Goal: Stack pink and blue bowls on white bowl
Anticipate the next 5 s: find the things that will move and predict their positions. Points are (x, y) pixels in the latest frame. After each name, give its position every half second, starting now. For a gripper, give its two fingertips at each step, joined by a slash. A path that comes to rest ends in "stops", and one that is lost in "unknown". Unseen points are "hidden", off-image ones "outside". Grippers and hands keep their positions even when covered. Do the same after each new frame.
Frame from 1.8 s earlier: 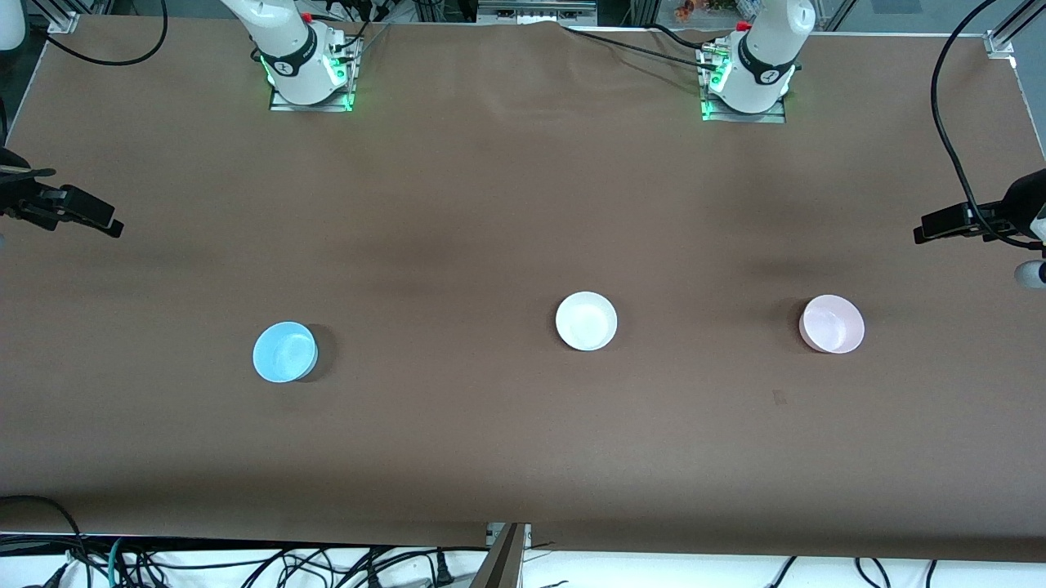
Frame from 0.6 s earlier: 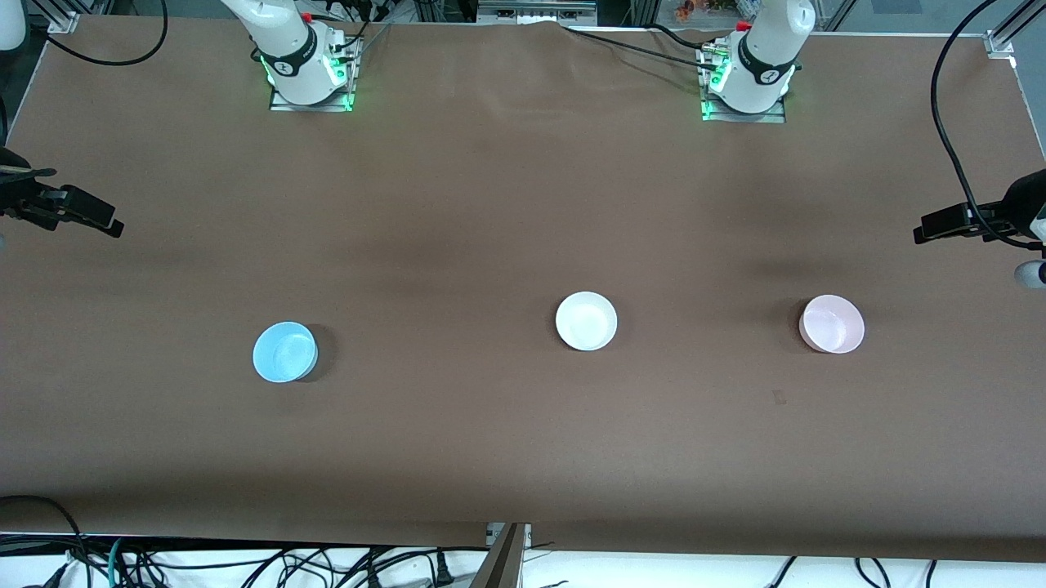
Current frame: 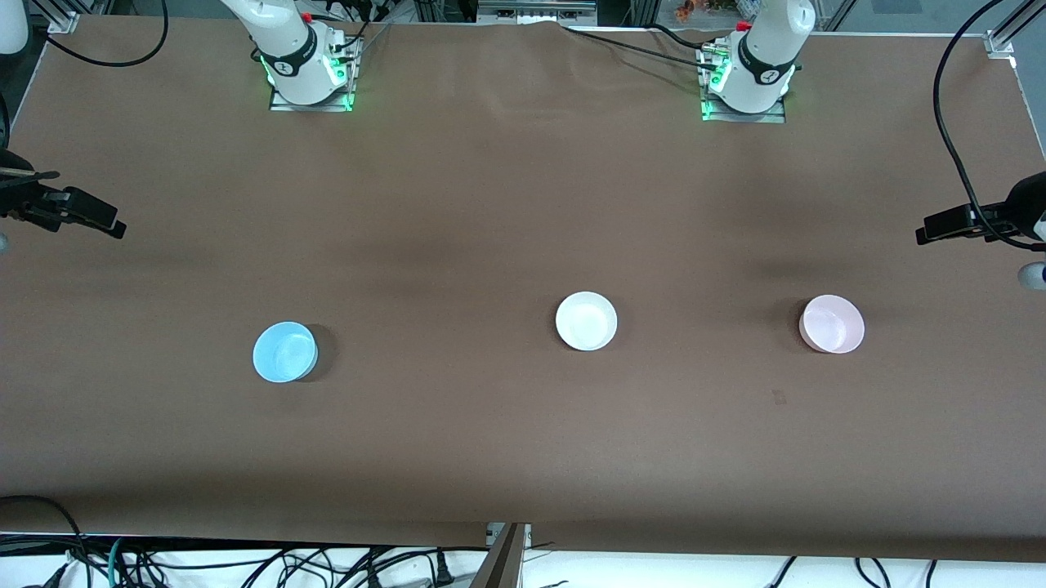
pink bowl: (832, 323) (832, 323) (832, 323) (832, 323) (832, 323) (832, 323) (831, 324) (801, 334) (710, 340) (623, 315) (591, 303)
robot's left gripper: (920, 237)/(982, 234) (940, 245)/(998, 237) (949, 274)/(1001, 267) (883, 315)/(922, 311) (856, 318)/(889, 315) (840, 318)/(867, 318) (845, 321)/(852, 321) (835, 337)/(836, 337) (726, 341)/(727, 341) (641, 315)/(642, 315) (609, 300)/(610, 299)
robot's right gripper: (61, 226)/(120, 233) (61, 226)/(120, 233) (62, 227)/(120, 233) (61, 227)/(120, 233) (62, 226)/(121, 232) (62, 225)/(121, 232) (62, 225)/(121, 232) (62, 225)/(121, 232) (62, 225)/(121, 232) (92, 250)/(148, 255) (182, 325)/(230, 327)

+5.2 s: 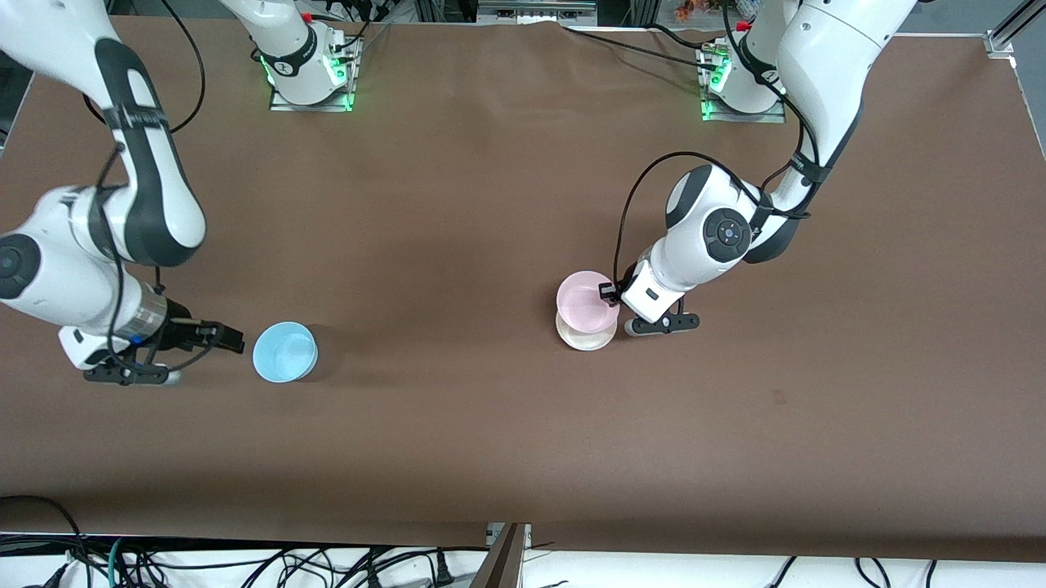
blue bowl: (284, 351) (284, 351) (284, 351) (284, 351) (284, 351) (282, 357) (321, 355) (419, 345) (509, 334) (570, 325) (590, 322)
robot's left gripper: (610, 301)/(611, 301) (610, 305)/(611, 305) (608, 309)/(610, 309) (606, 314)/(607, 314) (610, 316)/(611, 316) (606, 317)/(620, 316) (635, 330)/(676, 322) (825, 308)/(878, 301) (908, 240)/(971, 233) (879, 234)/(942, 228) (880, 237)/(943, 230)
robot's right gripper: (191, 345)/(238, 347) (222, 366)/(264, 369) (232, 361)/(273, 363) (245, 354)/(280, 356) (258, 356)/(269, 357) (255, 358)/(257, 358) (283, 356)/(284, 357) (402, 329)/(404, 329) (497, 331)/(498, 332) (555, 323)/(556, 324) (566, 319)/(567, 319)

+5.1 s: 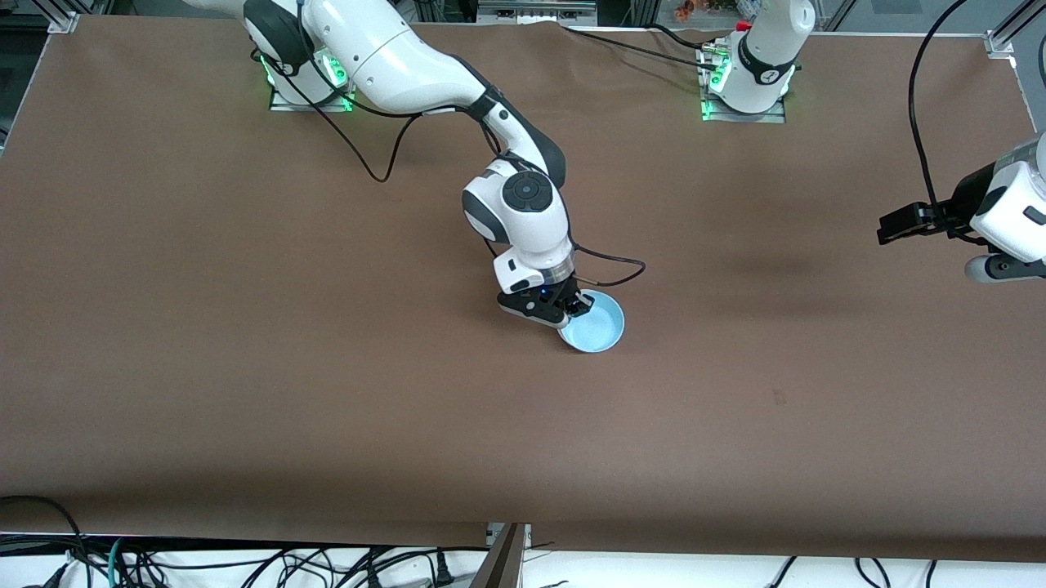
robot's right gripper: (566, 319)/(567, 320) (563, 316)/(564, 317) (559, 315)/(560, 315) (550, 313)/(570, 320) (549, 319)/(574, 328) (536, 326)/(561, 336) (463, 315)/(492, 327) (235, 272)/(280, 280) (113, 239)/(164, 248) (99, 224)/(147, 233) (92, 227)/(150, 238)

